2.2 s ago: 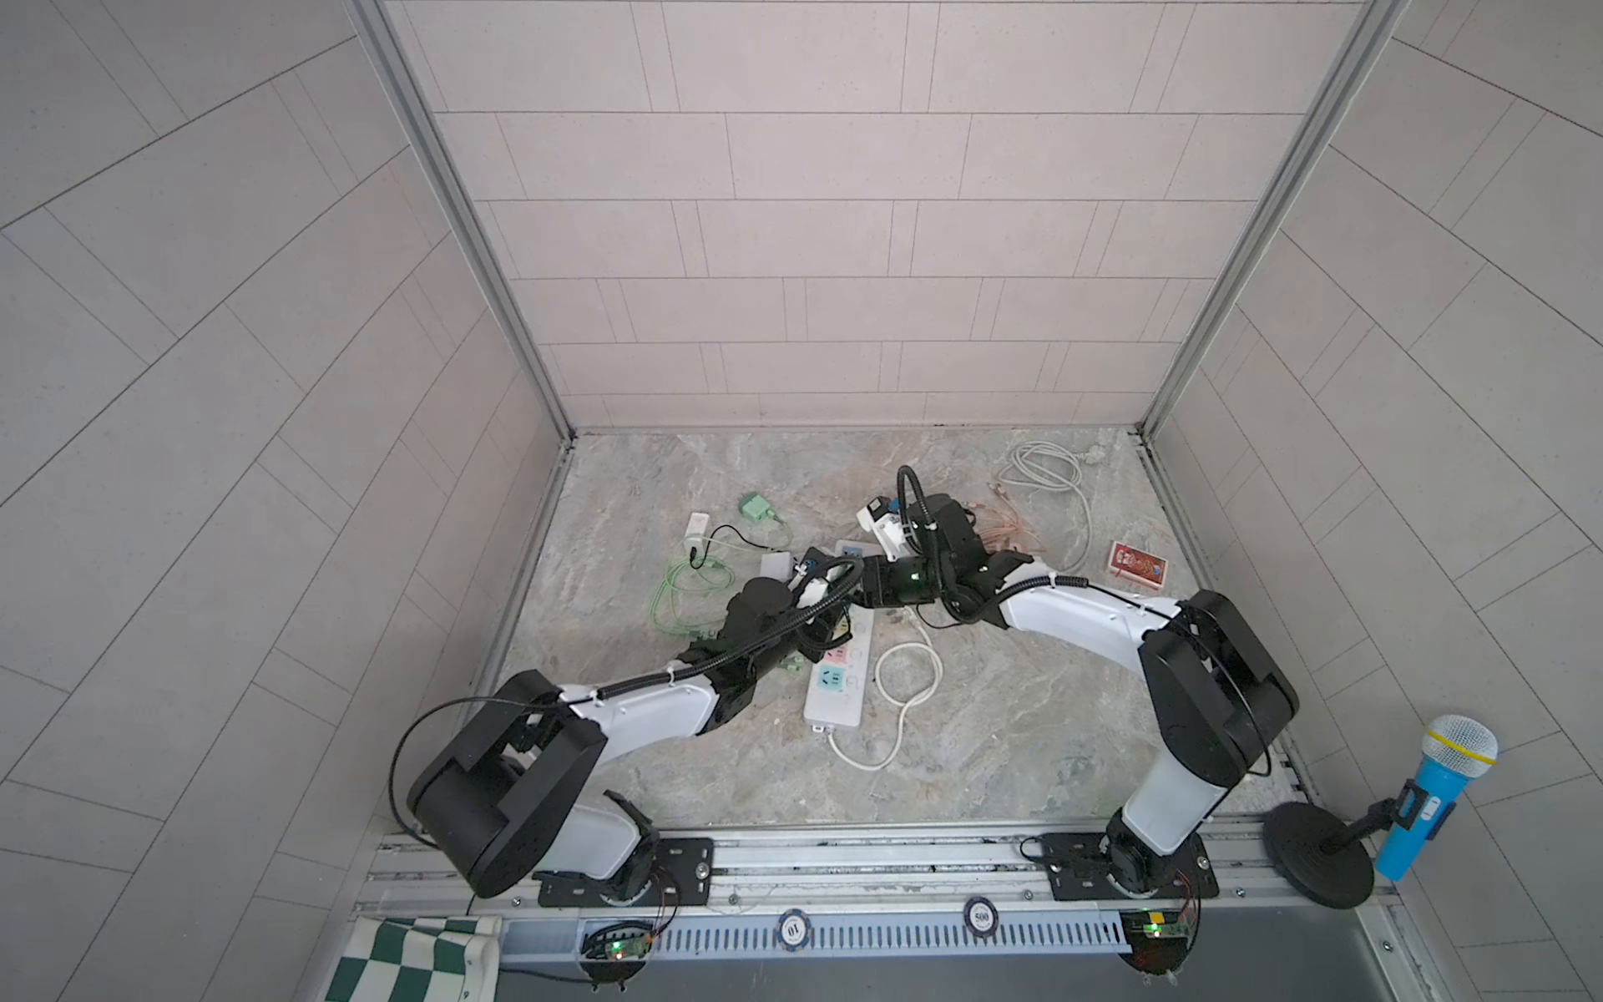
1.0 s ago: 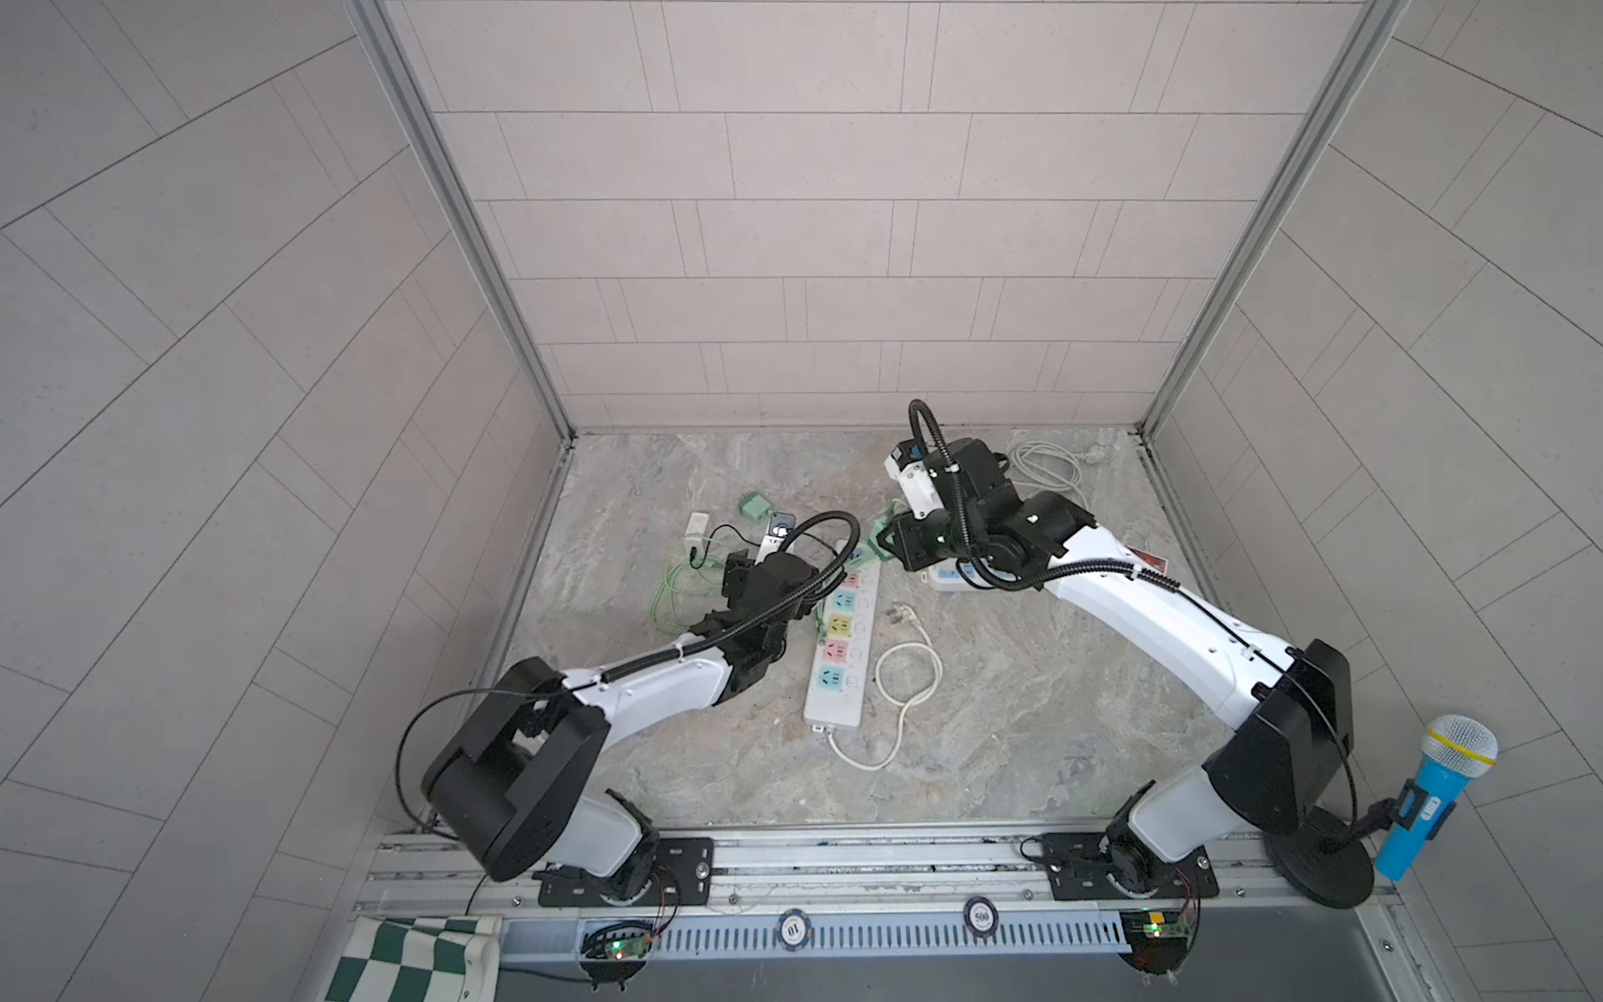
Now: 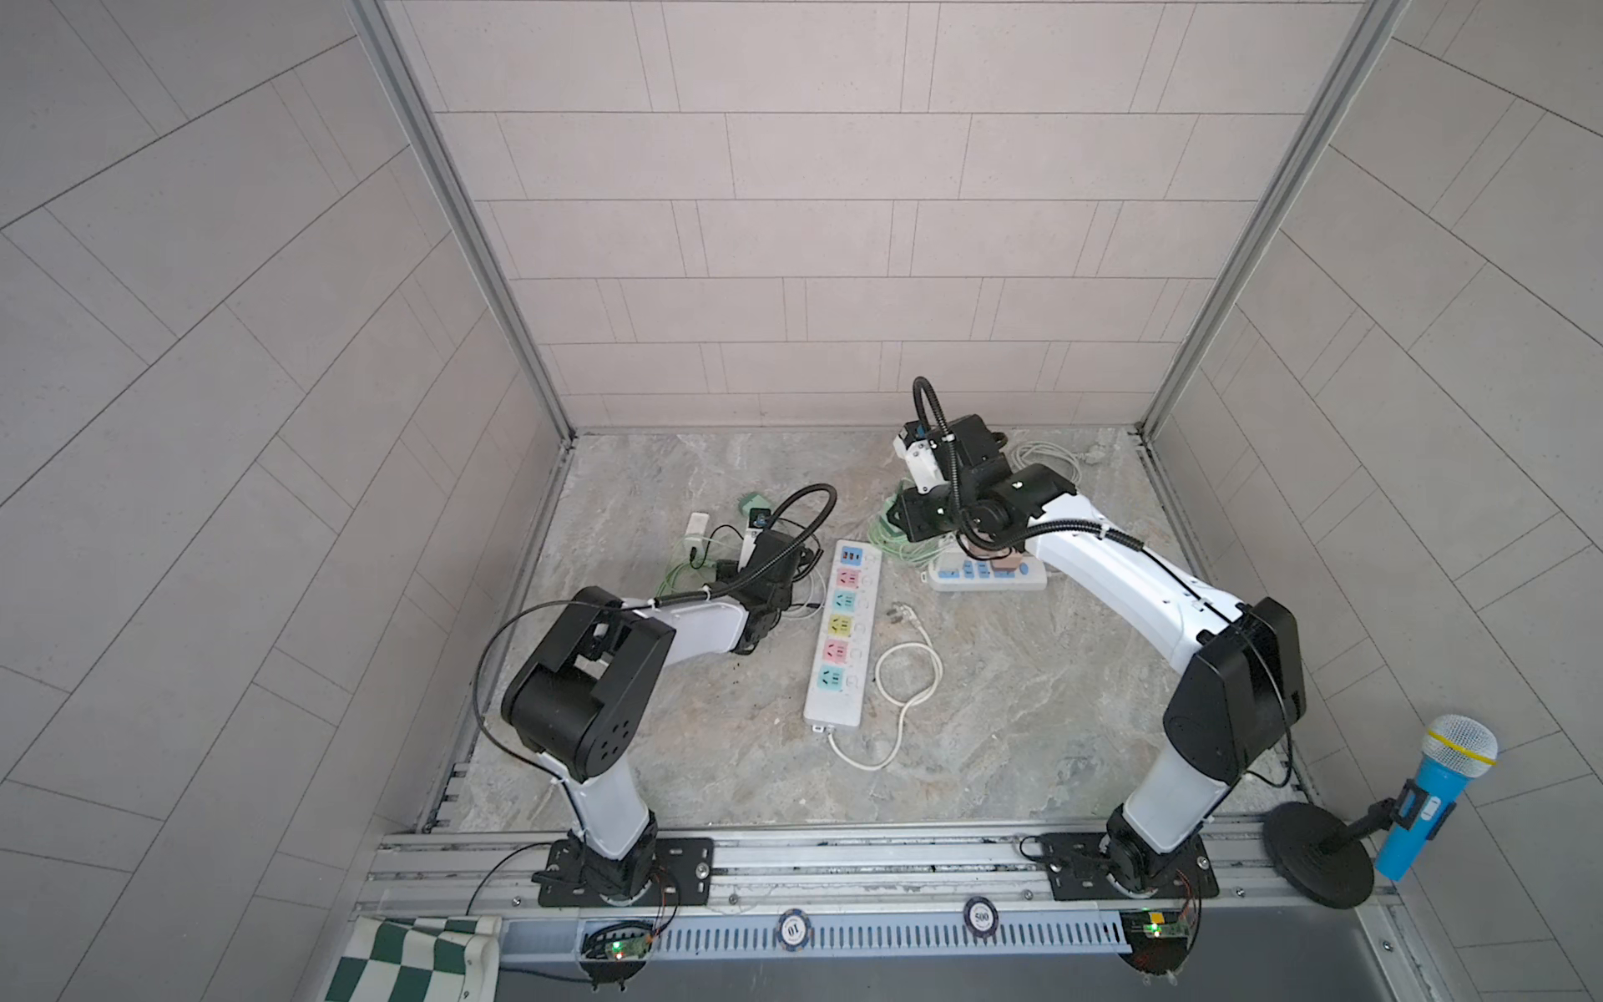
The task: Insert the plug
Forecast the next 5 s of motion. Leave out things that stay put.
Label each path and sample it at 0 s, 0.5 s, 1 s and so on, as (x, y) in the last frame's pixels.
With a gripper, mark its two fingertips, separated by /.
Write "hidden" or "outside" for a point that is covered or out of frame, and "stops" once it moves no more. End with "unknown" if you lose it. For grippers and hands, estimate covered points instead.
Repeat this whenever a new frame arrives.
green charger plug: (894, 519) (865, 541) (862, 548) (860, 551) hidden hidden hidden hidden hidden hidden hidden
left gripper: (789, 536)/(819, 554) (778, 552)/(806, 567) (793, 589)/(815, 607) (815, 624)/(831, 644) (845, 639)/(860, 659) (825, 630)/(840, 648) (792, 622)/(813, 633) (771, 617)/(796, 626) (758, 620)/(786, 628) (752, 605)/(782, 610) (793, 542)/(821, 558)
right gripper: (889, 514)/(904, 534) (856, 544)/(871, 562) (850, 554)/(865, 572) (847, 557)/(862, 574) (851, 554)/(866, 574) (849, 554)/(867, 574) (844, 560)/(863, 577) (839, 572)/(861, 587) (834, 586)/(859, 599) (835, 586)/(860, 598) (847, 579)/(870, 594)

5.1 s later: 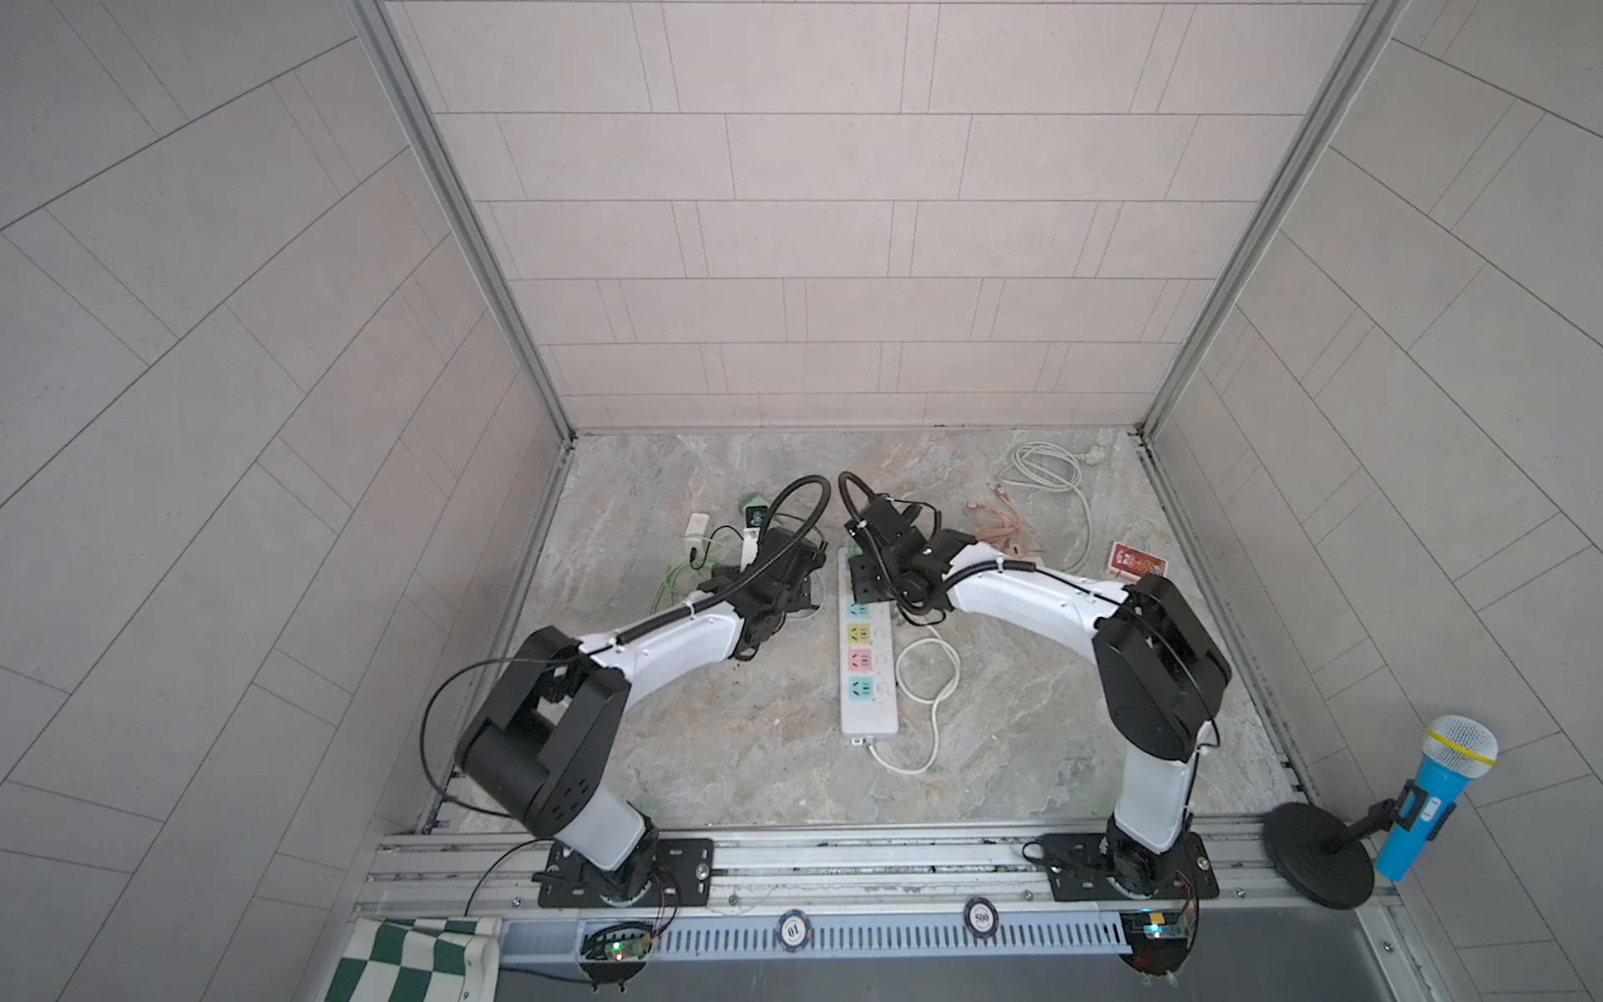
green charger plug: (754, 506) (754, 506) hidden hidden hidden hidden hidden hidden (794, 564) stops
left gripper: (799, 534)/(827, 551) (839, 486)/(862, 493) (781, 488)/(801, 501) (778, 491)/(799, 503) (775, 493)/(797, 505) (768, 518)/(790, 526) (781, 550)/(800, 557) (796, 552)/(806, 569) stops
right gripper: (849, 579)/(872, 594) (884, 594)/(894, 624) (879, 606)/(897, 634) (880, 607)/(898, 635) (881, 608)/(899, 636) (883, 600)/(902, 629) (848, 592)/(873, 627) (803, 591)/(831, 630) (789, 585)/(809, 625) (787, 578)/(801, 618) (786, 570)/(796, 612)

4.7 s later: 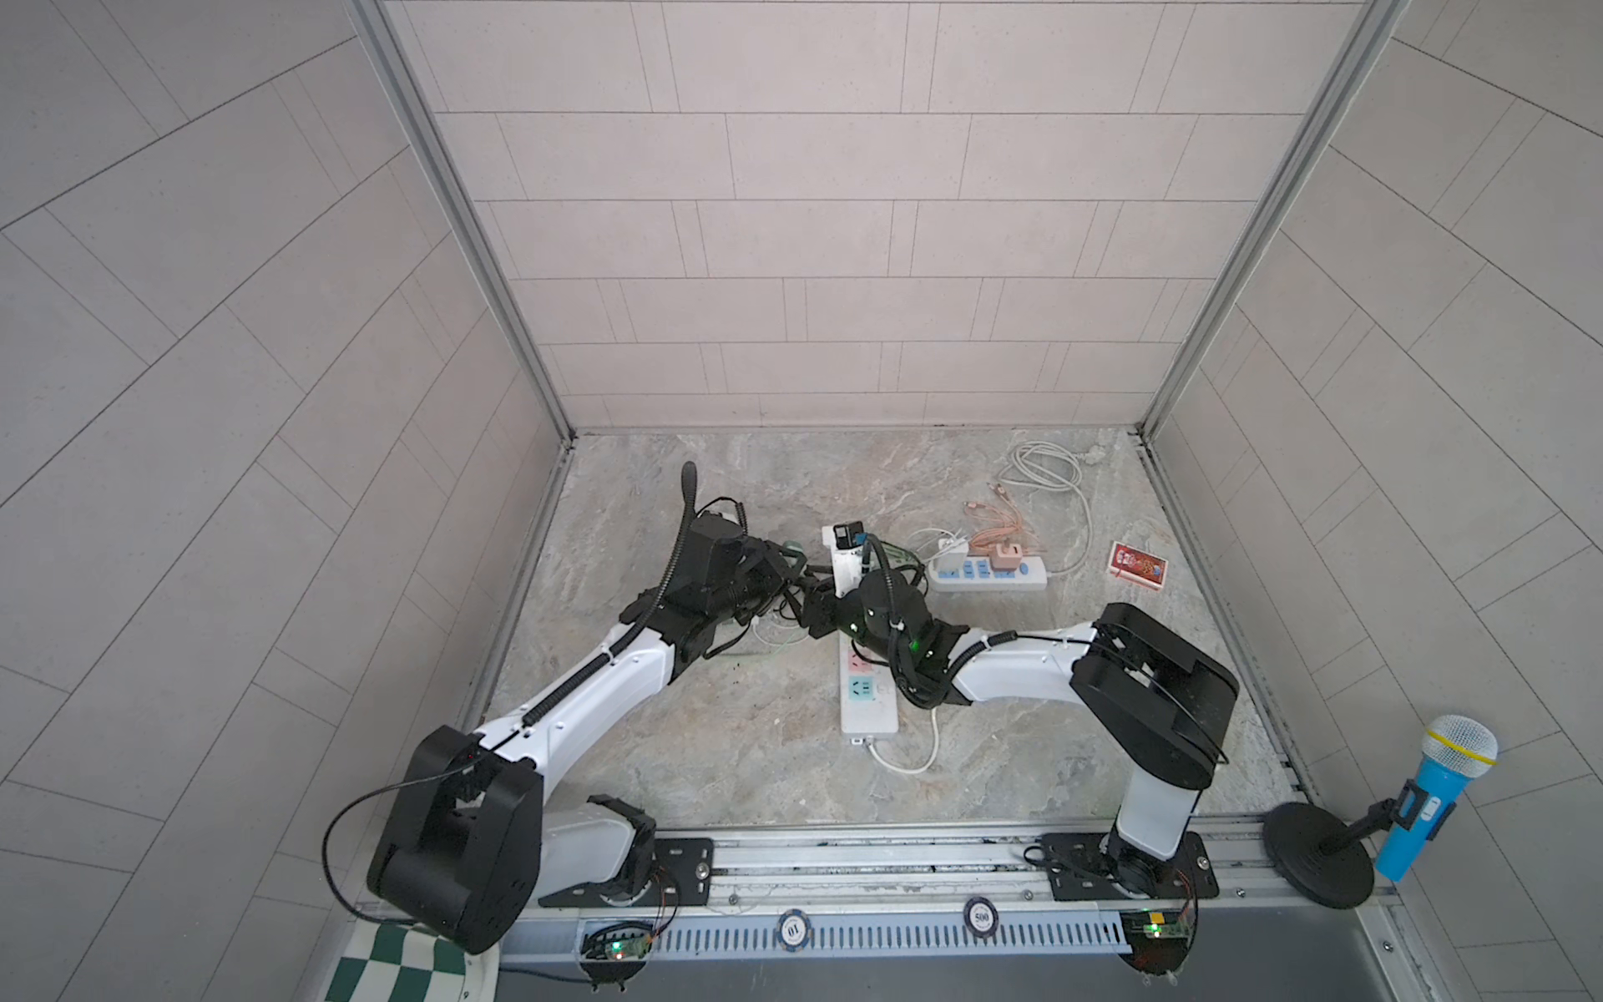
green charger plug: (792, 556) (786, 554) (784, 551) (809, 544) (822, 559) (849, 586) (859, 596) hidden hidden hidden hidden
left gripper: (799, 551)/(799, 574) (794, 549)/(794, 571) (789, 546)/(792, 569) (779, 536)/(789, 551) (806, 544)/(801, 579) (812, 574)/(836, 602) (842, 591)/(857, 631) (855, 599)/(867, 636) (862, 604)/(872, 639) (862, 594)/(872, 624) (869, 611)/(881, 640)
right gripper: (786, 576)/(799, 616) (786, 566)/(794, 609) (786, 561)/(797, 604) (801, 554)/(824, 559) (817, 569)/(837, 561) (841, 602)/(861, 584) (852, 609)/(872, 589) (862, 616)/(877, 594) (864, 616)/(877, 594) (877, 619)/(879, 591) (883, 631)/(889, 606)

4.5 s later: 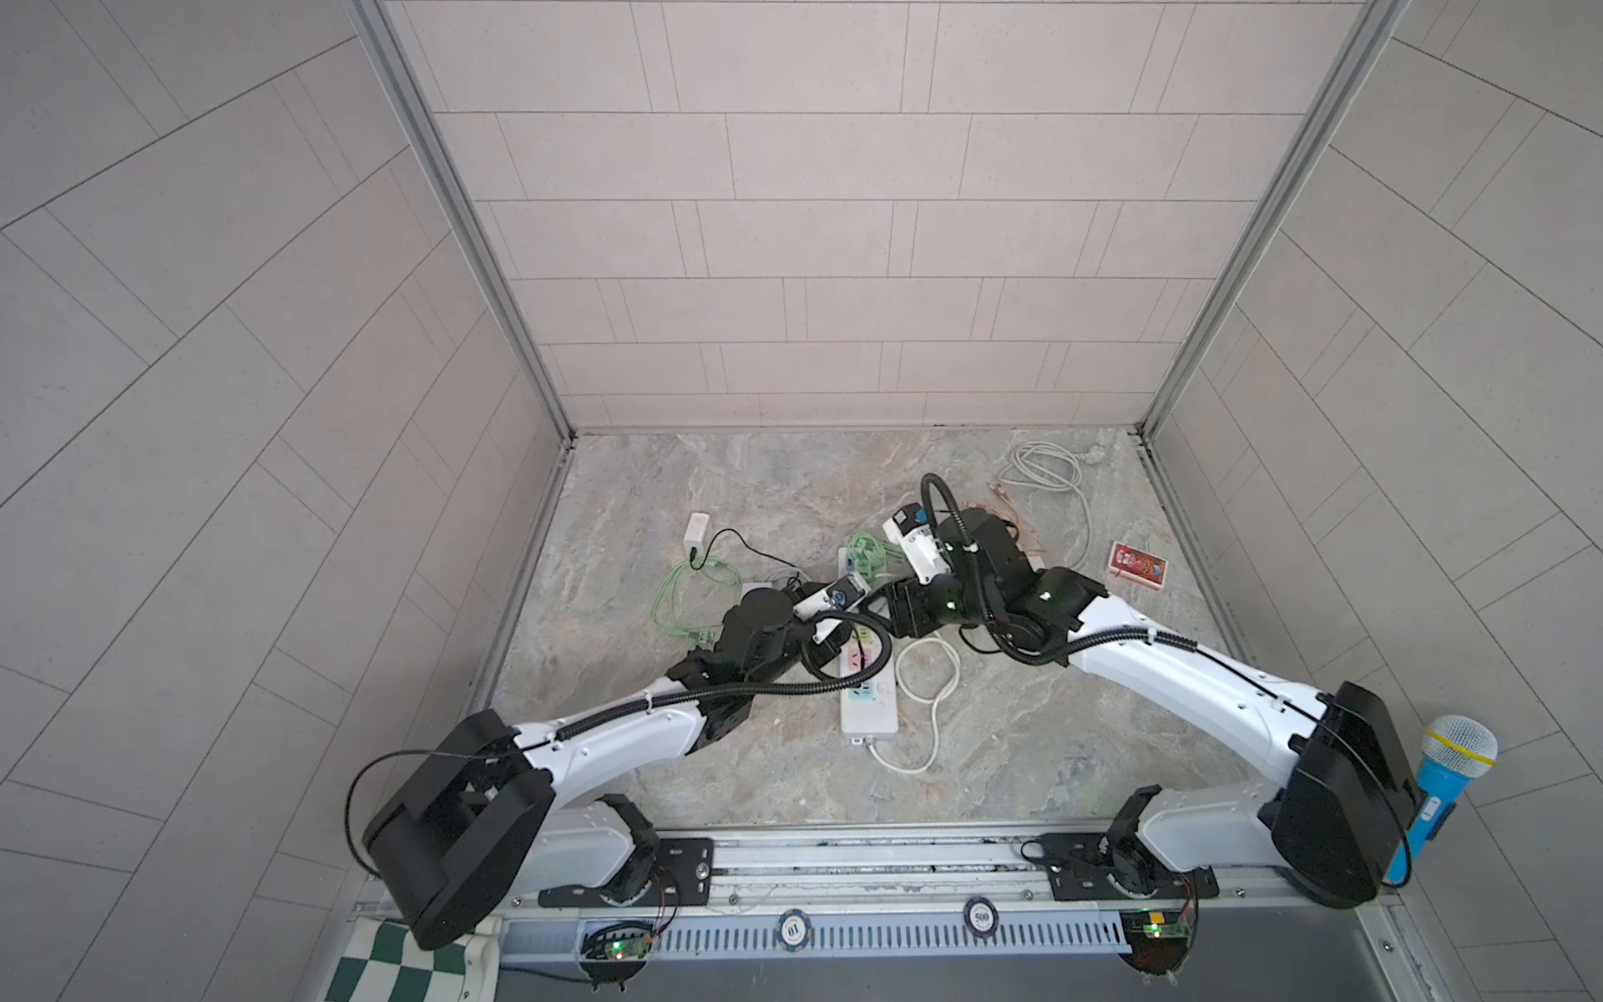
green charger plug: hidden hidden (889, 654) (885, 646) (873, 626) (862, 606) (859, 596) (859, 601) (862, 601) hidden hidden
left gripper: (862, 594)/(872, 624) (869, 611)/(881, 640) (876, 629)/(890, 657) (865, 627)/(884, 655) (829, 603)/(859, 632) (794, 579)/(834, 609) (761, 599)/(817, 614) (754, 604)/(811, 621) (741, 616)/(801, 629) stops
right gripper: (877, 619)/(879, 591) (883, 631)/(889, 606) (889, 644)/(898, 620) (885, 640)/(895, 618) (873, 624)/(886, 603) (862, 609)/(877, 589) (857, 594)/(874, 579) (864, 611)/(877, 591) (857, 611)/(874, 596) (852, 614)/(872, 604) (844, 606)/(867, 601)

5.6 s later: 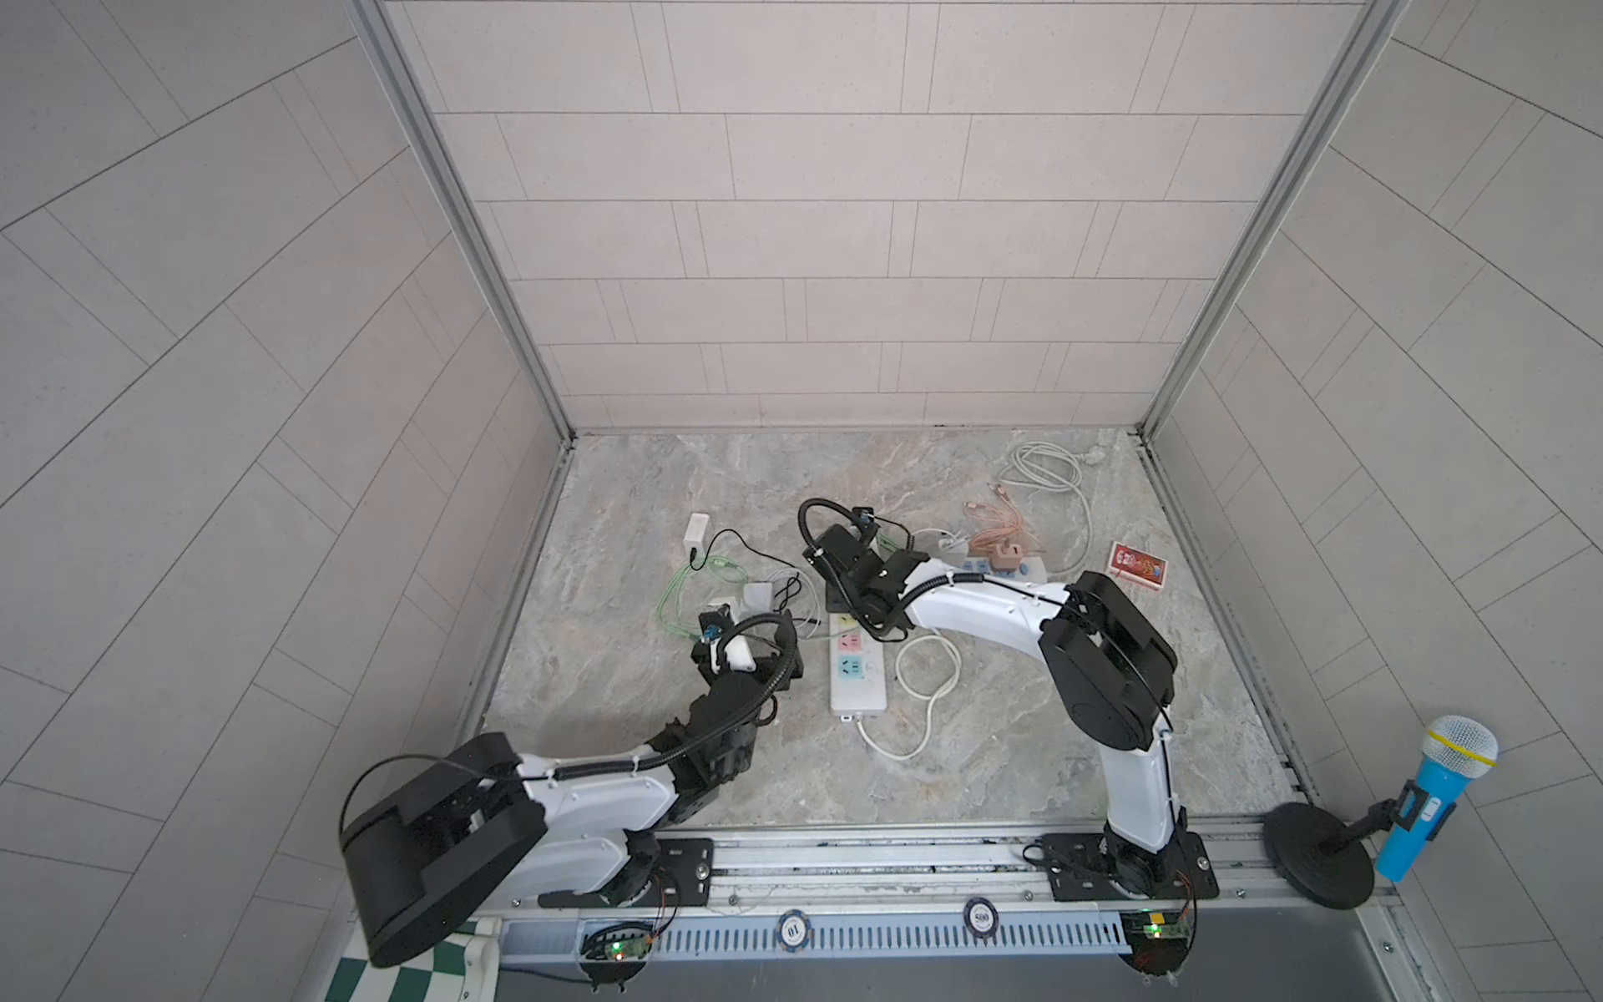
white power strip with colored sockets: (854, 624) (853, 615) (852, 594) stops
square white charger plug: (756, 596) (756, 596) (756, 596) (756, 596) (756, 596) hidden hidden hidden hidden (784, 640) (786, 645)
left gripper: (716, 609)/(779, 621) (682, 579)/(740, 571) (696, 560)/(746, 567) (722, 575)/(756, 589) (740, 591)/(766, 602) (749, 592)/(778, 602) (755, 590)/(785, 600) (756, 593)/(778, 608) (770, 603)/(772, 626) (790, 617)/(778, 642) (783, 618)/(773, 648)
right gripper: (829, 601)/(852, 596) (828, 587)/(853, 583) (832, 572)/(857, 570) (836, 576)/(857, 584) (851, 568)/(865, 592) (884, 568)/(899, 601) (922, 612)/(946, 650) (903, 657)/(933, 692) (857, 685)/(895, 726) (816, 682)/(857, 726) (773, 663)/(809, 664)

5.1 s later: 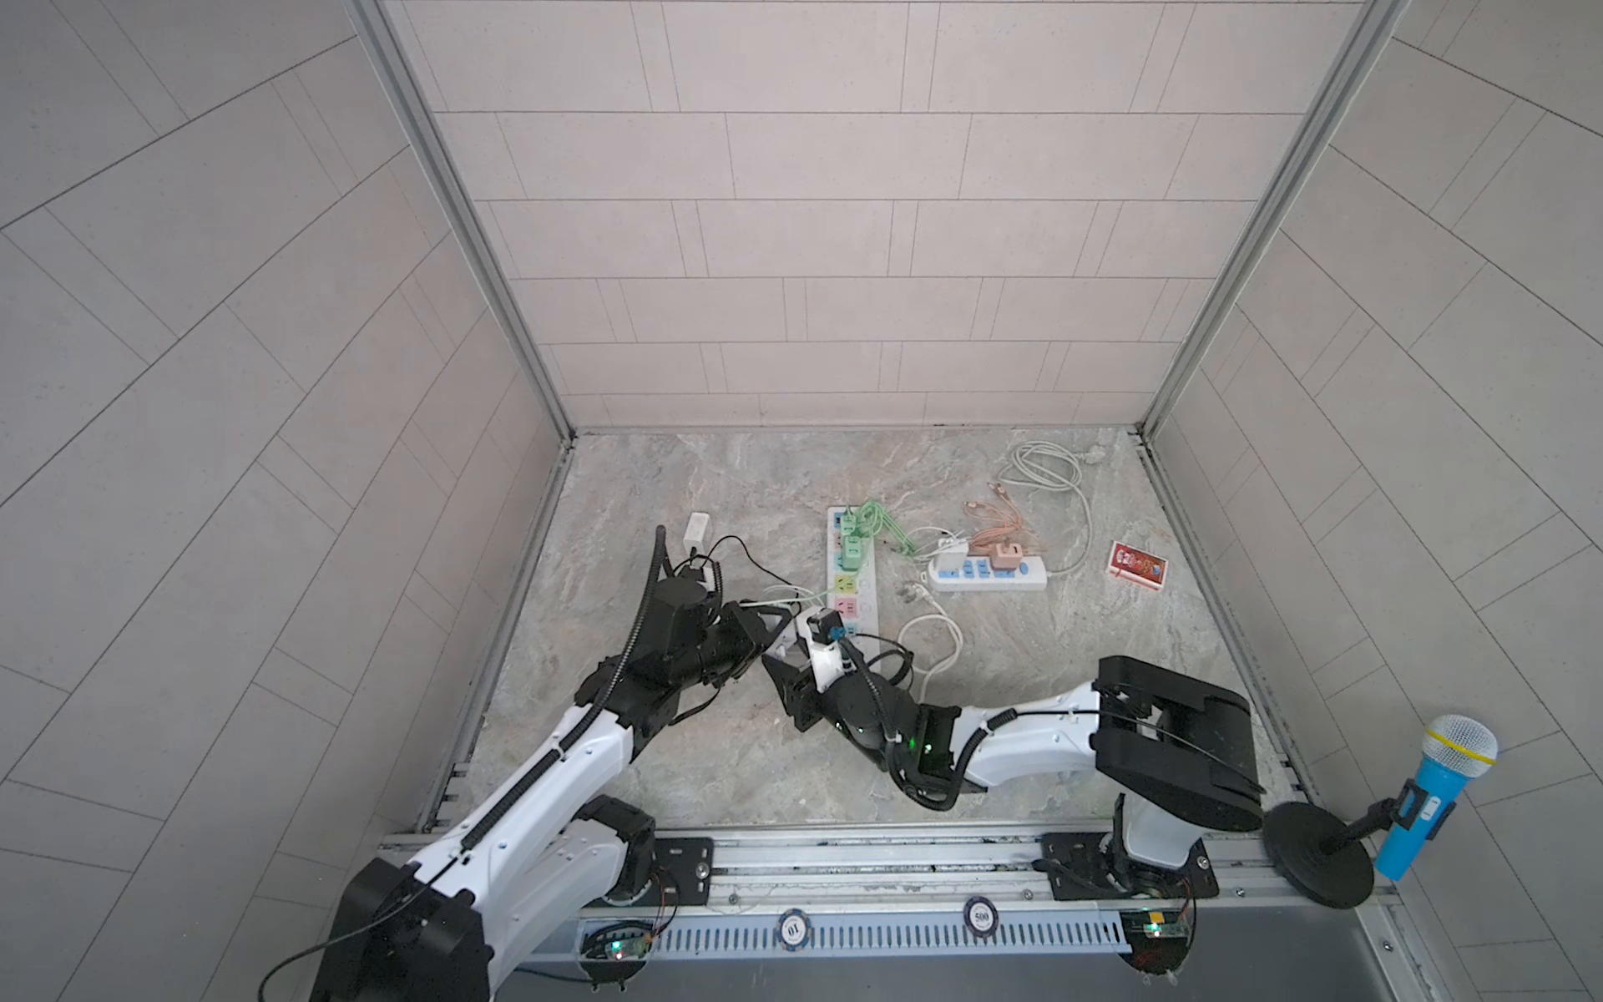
square white charger plug: (786, 646) (786, 625) (786, 604) (823, 600) (868, 602) (869, 586) (846, 565) hidden hidden hidden hidden
right gripper: (764, 659)/(799, 651) (769, 644)/(800, 631) (774, 629)/(802, 611) (816, 635)/(840, 620) (862, 657)/(884, 648) (867, 634)/(887, 634) (844, 597)/(864, 611) (849, 570)/(869, 589) (864, 580)/(885, 602) (846, 601)/(867, 624) (819, 614)/(837, 639)

